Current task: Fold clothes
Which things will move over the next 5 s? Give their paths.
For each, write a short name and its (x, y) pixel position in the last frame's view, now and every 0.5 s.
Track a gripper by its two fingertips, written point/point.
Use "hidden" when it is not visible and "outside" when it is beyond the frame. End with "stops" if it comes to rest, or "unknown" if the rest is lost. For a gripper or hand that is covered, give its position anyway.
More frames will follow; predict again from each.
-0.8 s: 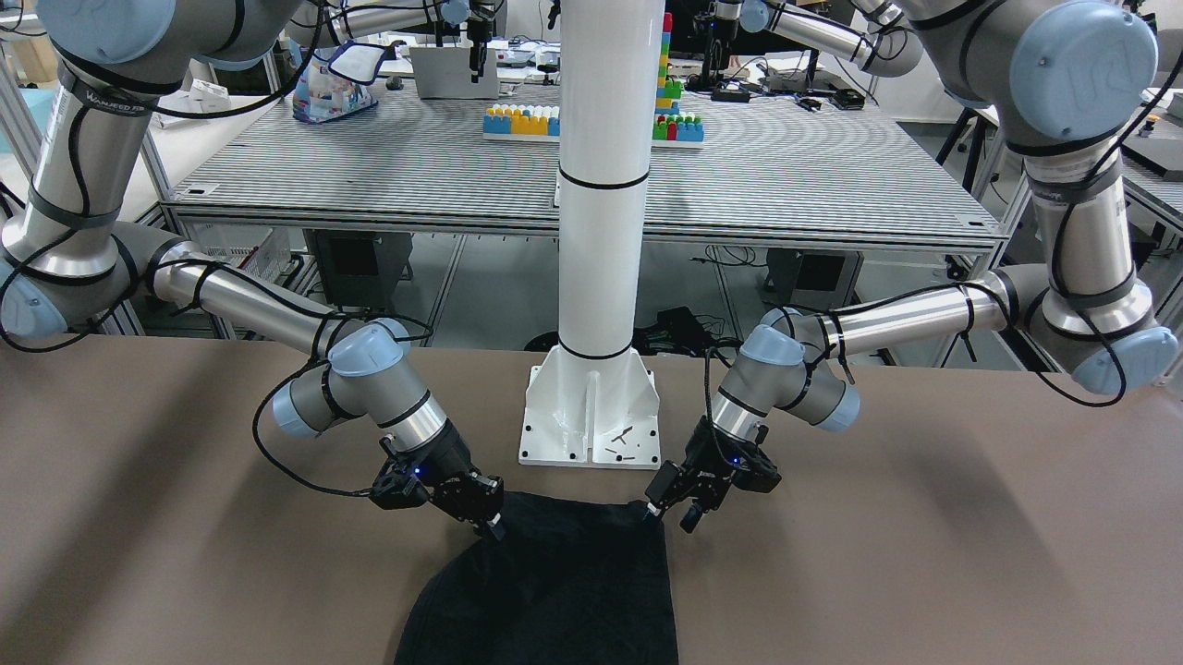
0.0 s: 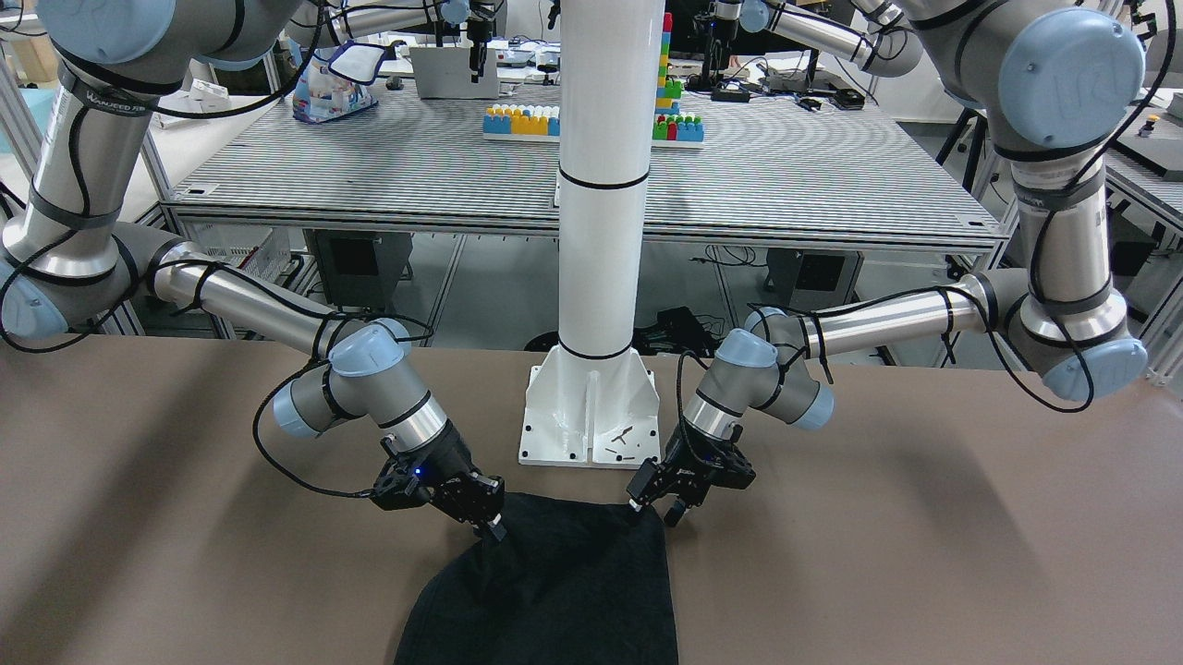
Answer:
black garment: (553, 587) (553, 587) (553, 586) (551, 573) (549, 561) (527, 584) (503, 609) (498, 624) (510, 631) stops
left gripper: (495, 539)/(503, 536) (497, 537)/(505, 534) (500, 532)/(508, 528) (513, 491)/(520, 487) (526, 450)/(532, 446) (492, 502)/(499, 498) (455, 561)/(463, 556) (434, 607)/(451, 601) (426, 642)/(457, 635) (429, 650)/(473, 644) (446, 618)/(505, 614)
right gripper: (632, 510)/(669, 525) (637, 510)/(658, 518) (642, 507)/(649, 509) (643, 478)/(650, 482) (645, 449)/(651, 454) (631, 530)/(638, 535) (615, 619)/(624, 623) outside outside outside outside

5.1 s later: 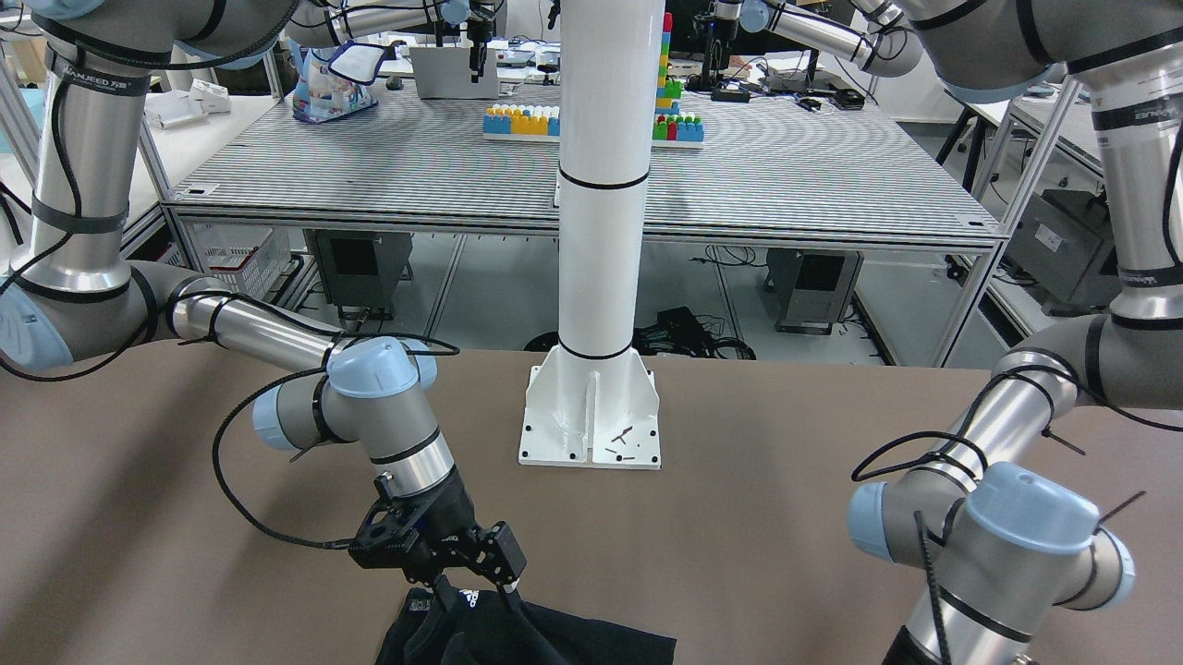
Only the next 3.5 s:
left gripper: (451, 610)/(514, 606) (478, 609)/(542, 610) (503, 608)/(567, 613) outside outside outside outside outside

